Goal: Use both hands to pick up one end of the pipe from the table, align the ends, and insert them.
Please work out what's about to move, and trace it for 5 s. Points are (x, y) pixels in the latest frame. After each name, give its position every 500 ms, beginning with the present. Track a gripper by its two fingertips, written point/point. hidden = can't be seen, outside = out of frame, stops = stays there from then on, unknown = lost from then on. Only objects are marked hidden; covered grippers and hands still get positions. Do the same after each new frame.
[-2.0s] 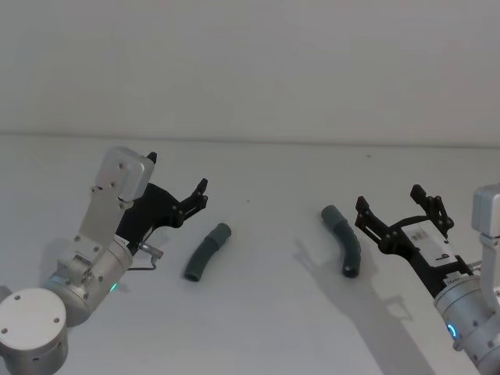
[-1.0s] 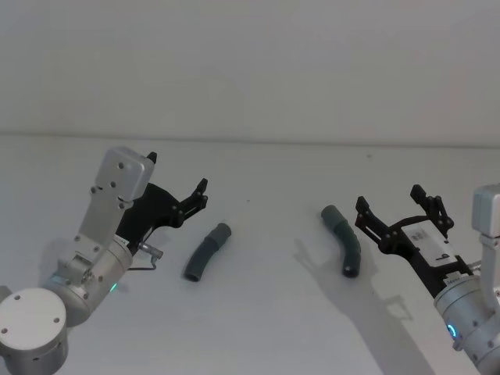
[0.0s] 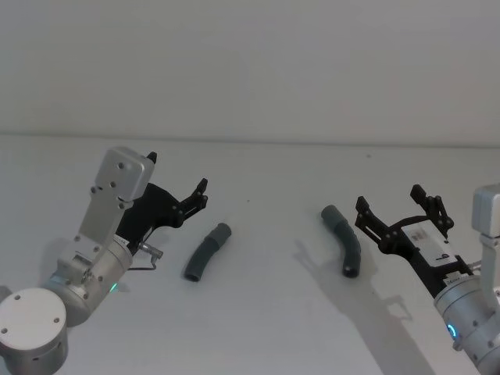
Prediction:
robot's left gripper: (154, 152)/(203, 179) (166, 159)/(212, 189) (180, 180)/(220, 211) (180, 198)/(216, 230) (184, 203)/(216, 235) (190, 207)/(221, 238) (195, 210)/(225, 241) (198, 212)/(228, 243) (199, 217)/(229, 247) (205, 228)/(227, 249) (210, 234)/(221, 245)

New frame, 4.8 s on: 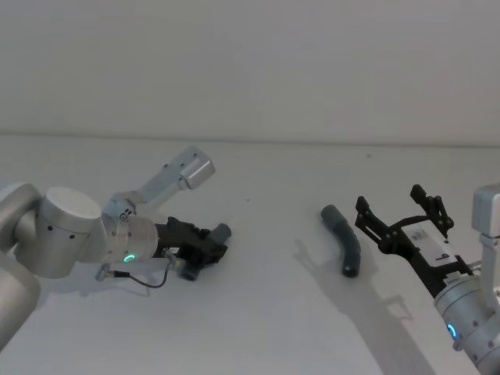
robot's right gripper: (363, 204)/(415, 192) (363, 204)/(415, 192) (359, 202)/(409, 189) (347, 207)/(392, 192) (341, 216)/(383, 196) (339, 226)/(378, 202) (331, 230)/(368, 207) (323, 233)/(359, 211) (320, 238)/(356, 216) (319, 243)/(354, 222) (320, 244)/(356, 224)

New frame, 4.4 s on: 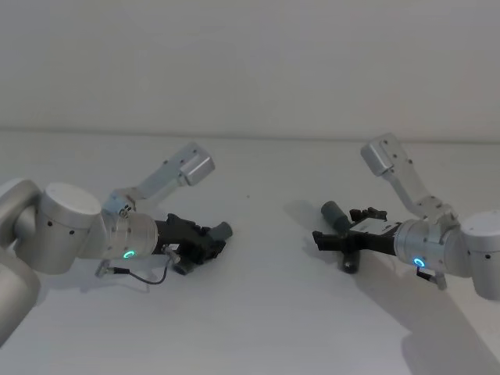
gray hose with white connector: (205, 248) (205, 248) (205, 248) (205, 248) (205, 248) (205, 248) (208, 244) (220, 217) (227, 207) (232, 206) (234, 215)
gray corrugated hose: (345, 238) (345, 238) (345, 238) (345, 238) (345, 238) (344, 241) (345, 235) (355, 211) (373, 216) (380, 223) (372, 230)
robot's left gripper: (210, 235)/(221, 246) (210, 235)/(221, 246) (210, 235)/(221, 246) (210, 235)/(221, 246) (210, 235)/(221, 246) (210, 235)/(221, 246) (216, 227)/(226, 239) (230, 202)/(239, 217) (236, 187)/(242, 206) (239, 195)/(243, 214) (243, 204)/(246, 223)
robot's right gripper: (319, 242)/(354, 221) (320, 244)/(355, 224) (322, 244)/(358, 226) (324, 246)/(359, 229) (332, 243)/(352, 233) (338, 241)/(348, 236) (338, 233)/(348, 227) (350, 208)/(360, 201) (369, 214)/(377, 203) (369, 227)/(374, 214) (358, 235)/(362, 221)

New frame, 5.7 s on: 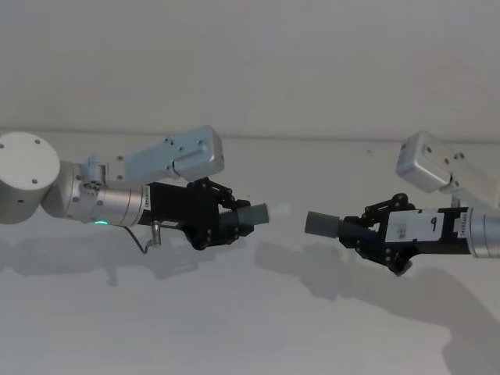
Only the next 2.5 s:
gray hose with white connector: (240, 218) (243, 218) (245, 217) (249, 220) (254, 226) (255, 227)
gray corrugated hose: (359, 236) (355, 234) (352, 231) (349, 230) stops
robot's left gripper: (249, 209)/(251, 229) (252, 210)/(254, 230) (254, 209)/(256, 229) (258, 211)/(260, 231) (262, 214)/(264, 234) (264, 215)/(266, 235)
robot's right gripper: (346, 243)/(349, 229) (341, 241)/(345, 227) (339, 239)/(342, 225) (337, 236)/(340, 222) (335, 233)/(339, 218) (331, 232)/(334, 217)

